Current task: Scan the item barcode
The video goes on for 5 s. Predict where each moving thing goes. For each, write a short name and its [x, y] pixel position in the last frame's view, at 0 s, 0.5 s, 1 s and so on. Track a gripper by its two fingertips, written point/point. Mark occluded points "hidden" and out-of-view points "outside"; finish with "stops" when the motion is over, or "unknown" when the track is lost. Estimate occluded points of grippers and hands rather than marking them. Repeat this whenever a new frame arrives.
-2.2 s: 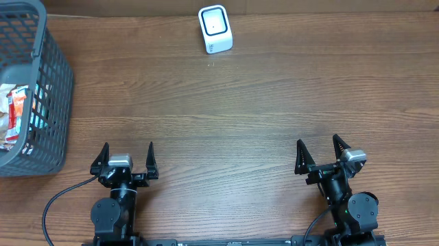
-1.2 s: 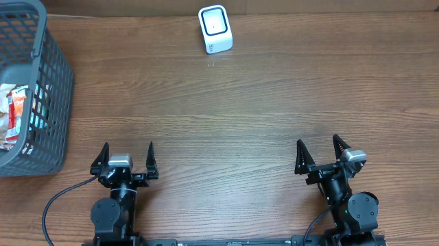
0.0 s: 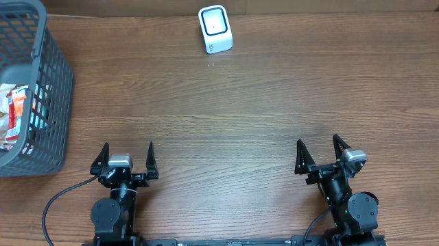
robot's left gripper: [112, 144]/[148, 143] [112, 144]/[148, 143] [112, 144]/[148, 143] [112, 144]/[148, 143] [111, 145]/[148, 143] [98, 142]/[136, 136] [91, 138]/[131, 133] [37, 157]/[93, 153] outside/[18, 215] outside outside

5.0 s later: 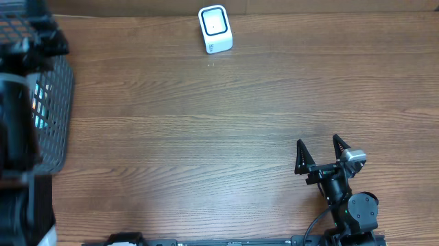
robot's left gripper: outside outside/[33, 16] outside/[2, 78] outside/[22, 91] [18, 120]/[45, 100] [26, 123]/[53, 104] [28, 124]/[55, 106] [38, 123]/[59, 110] [36, 120]/[53, 110] [4, 95]/[21, 84] outside

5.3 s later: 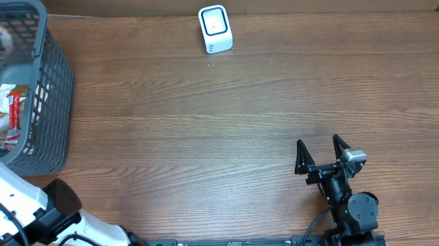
teal packet: hidden hidden [165, 40] [224, 77] [265, 113] [262, 117] [270, 127] [273, 131] [272, 135] stops
small orange packet: hidden hidden [158, 30] [226, 68] hidden hidden hidden hidden hidden [273, 131] [272, 132]
robot's left gripper: outside [71, 40]/[94, 35] [154, 49]/[177, 51] [211, 83]/[231, 87] [251, 115]/[269, 119] [249, 128]/[267, 129] [259, 139]/[278, 141] [253, 137]/[286, 141] [258, 129]/[291, 134] [253, 124]/[285, 130] [255, 126]/[280, 131]

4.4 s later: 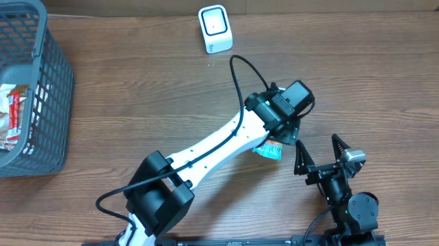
small orange packet: [273, 131] [272, 132] [271, 133] [269, 133] [269, 133] [269, 133] [269, 133] [269, 133] [265, 133] [262, 132] [253, 132]
robot's left gripper: [256, 126]/[286, 132] [255, 125]/[280, 131] [256, 127]/[276, 132] [251, 124]/[280, 130] [243, 123]/[272, 126] [249, 126]/[280, 131] [252, 132]/[277, 136] [256, 135]/[278, 139] [258, 133]/[268, 135] [252, 132]/[271, 136] [249, 129]/[266, 130]

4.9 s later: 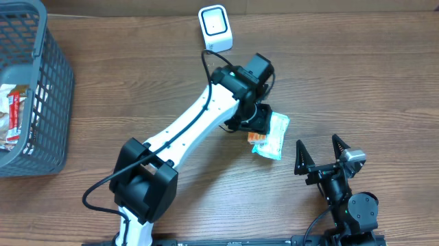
small orange packet: [259, 131] [230, 135] [230, 135] [230, 135] [231, 135] [232, 135] [230, 134] hidden hidden hidden hidden
robot's left gripper: [248, 129]/[266, 131] [241, 132]/[258, 134] [224, 128]/[234, 129] [229, 131]/[236, 133] [223, 132]/[230, 134] [227, 134]/[234, 136] [227, 134]/[234, 136] [211, 128]/[219, 131] [213, 128]/[220, 131] [215, 127]/[221, 129] [217, 126]/[222, 128]

